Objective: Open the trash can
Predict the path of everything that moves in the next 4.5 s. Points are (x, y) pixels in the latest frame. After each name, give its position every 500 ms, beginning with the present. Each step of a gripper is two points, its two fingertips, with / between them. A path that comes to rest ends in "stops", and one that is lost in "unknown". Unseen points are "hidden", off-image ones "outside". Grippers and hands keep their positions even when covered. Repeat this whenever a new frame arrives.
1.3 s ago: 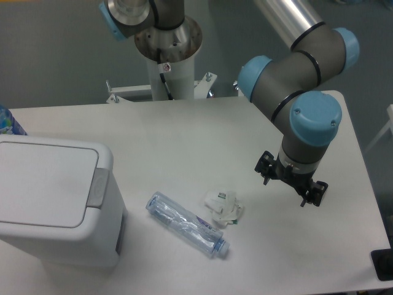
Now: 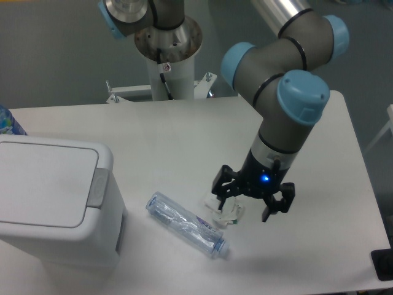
white trash can lid: (45, 183) (45, 183) (45, 183) (45, 183) (36, 175) (2, 147) hidden hidden hidden hidden
gripper: (262, 219)/(221, 208) (223, 216)/(181, 205) (179, 207)/(134, 193) (153, 208)/(107, 194) (147, 208)/(102, 194) (146, 207)/(101, 193) (182, 206)/(136, 194) (256, 207)/(213, 200) (305, 205)/(264, 194) (324, 197)/(286, 182)

